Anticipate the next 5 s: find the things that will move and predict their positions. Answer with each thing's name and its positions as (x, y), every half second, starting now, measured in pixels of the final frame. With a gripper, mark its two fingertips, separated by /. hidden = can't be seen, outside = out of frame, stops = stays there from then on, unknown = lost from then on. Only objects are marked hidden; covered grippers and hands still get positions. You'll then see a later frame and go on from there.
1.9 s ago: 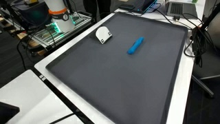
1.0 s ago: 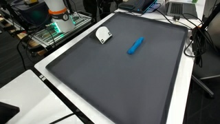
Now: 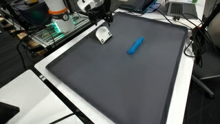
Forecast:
white dough scraper: (103, 34) (103, 34) (103, 34) (103, 34) (103, 34) (103, 34) (104, 34) (105, 34) (109, 32) (120, 21) (134, 15)
gripper: (97, 25)/(109, 26) (97, 26)/(108, 27) (98, 27)/(109, 29) (98, 28)/(109, 29) (99, 29)/(108, 31) (100, 31)/(108, 32) (102, 31)/(107, 32) (107, 32)/(107, 32) (110, 30)/(111, 30) (120, 18)/(121, 18) (133, 13)/(133, 12)

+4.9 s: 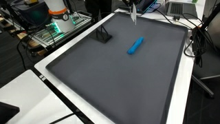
white dough scraper: (134, 14) (139, 21) (140, 26) (142, 27) (143, 28) (143, 28) (144, 29) (144, 31) (144, 33) (145, 34) (144, 35)
gripper: (132, 12)/(132, 12) (136, 20)/(137, 19) (137, 25)/(137, 25) (139, 27)/(139, 27) (140, 28)/(140, 27) (140, 27)/(140, 27) (140, 29)/(140, 29) (141, 31)/(141, 30) (141, 33)/(141, 32) (142, 34)/(142, 33) (141, 35)/(142, 35)

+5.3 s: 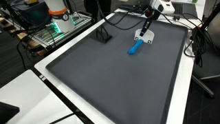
white dough scraper: (144, 36) (144, 36) (142, 36) (140, 36) (138, 35) (141, 31) (142, 29) (140, 33) (139, 35) (138, 36) (138, 37)
gripper: (141, 36)/(141, 36) (141, 36)/(141, 36) (139, 36)/(140, 36) (136, 36)/(136, 35) (134, 35)/(135, 34) (137, 31)/(137, 30) (138, 29)/(138, 29) (136, 33)/(136, 33) (135, 35)/(135, 35) (135, 36)/(135, 36) (135, 37)/(135, 37)

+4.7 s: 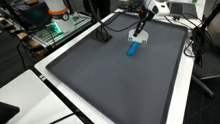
white dough scraper: (138, 36) (138, 38) (137, 38) (135, 38) (131, 37) (133, 31) (134, 30) (135, 33) (136, 37) (136, 39) (135, 41)
gripper: (135, 36)/(135, 36) (135, 38)/(135, 37) (134, 38)/(134, 38) (132, 38)/(132, 38) (128, 36)/(128, 36) (129, 32)/(129, 31) (131, 29)/(131, 29) (131, 33)/(131, 33) (132, 37)/(132, 37) (133, 40)/(133, 39) (131, 41)/(132, 41)

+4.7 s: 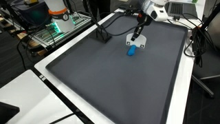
white dough scraper: (136, 41) (134, 41) (133, 41) (130, 39) (130, 37) (131, 35) (134, 37) (134, 40) (133, 43) (132, 45) (130, 45)
gripper: (132, 40)/(132, 40) (131, 41)/(132, 41) (129, 41)/(129, 41) (125, 40)/(125, 39) (125, 37)/(126, 36) (127, 35)/(127, 34) (130, 38)/(130, 37) (130, 42)/(130, 41) (129, 44)/(129, 43) (128, 45)/(128, 45) (127, 45)/(127, 45)

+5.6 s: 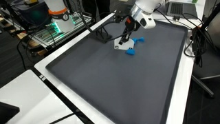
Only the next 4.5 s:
white dough scraper: (124, 44) (122, 41) (120, 35) (116, 30) (112, 28) (110, 29) (109, 32) (107, 33) stops
gripper: (120, 44)/(120, 44) (117, 42)/(117, 42) (116, 35)/(117, 34) (112, 27)/(113, 27) (109, 24)/(110, 24) (109, 24)/(109, 24) (109, 27)/(109, 27) (108, 28)/(109, 28) stops

